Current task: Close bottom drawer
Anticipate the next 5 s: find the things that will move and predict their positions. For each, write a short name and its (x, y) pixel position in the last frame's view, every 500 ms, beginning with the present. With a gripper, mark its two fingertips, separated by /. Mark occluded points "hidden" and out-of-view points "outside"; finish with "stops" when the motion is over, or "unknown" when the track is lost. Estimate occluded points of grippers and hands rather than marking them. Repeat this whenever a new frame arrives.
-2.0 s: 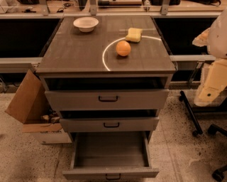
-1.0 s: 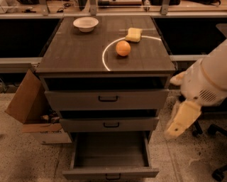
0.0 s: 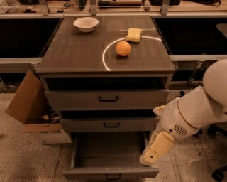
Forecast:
robot gripper with beige fingers: (143, 162)/(154, 111) (138, 171)/(147, 122) (131, 179)/(136, 140) (127, 181)/(129, 154) (128, 181)/(129, 155) (131, 181)/(133, 163) (134, 181)/(137, 171) (134, 181)/(136, 176) (134, 181)/(135, 179) (135, 181)/(135, 181) (135, 181)/(135, 181)

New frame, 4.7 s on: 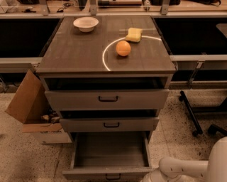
grey drawer with black handle: (111, 156) (111, 156) (111, 156) (111, 156) (111, 156) (111, 155) (111, 152) (111, 150) (111, 148) (111, 144) (111, 141)
robot gripper with beige fingers: (135, 181)/(135, 181) (135, 181)/(135, 181) (135, 181)/(135, 181) (136, 181)/(136, 181) (137, 181)/(137, 181) (137, 181)/(136, 179) (135, 179)/(135, 177) (134, 176)/(134, 174) (134, 170)/(134, 168) (133, 164)/(132, 161) (131, 156)/(130, 154)

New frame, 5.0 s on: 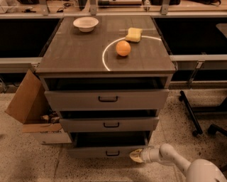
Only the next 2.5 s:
grey drawer with black handle: (111, 141) (111, 138) (111, 136) (111, 135) stops
robot gripper with beige fingers: (131, 156)/(130, 154) (130, 152)/(130, 150) (129, 148)/(129, 145) (129, 146)/(129, 144) (128, 144)/(128, 142) (130, 146)/(130, 144)

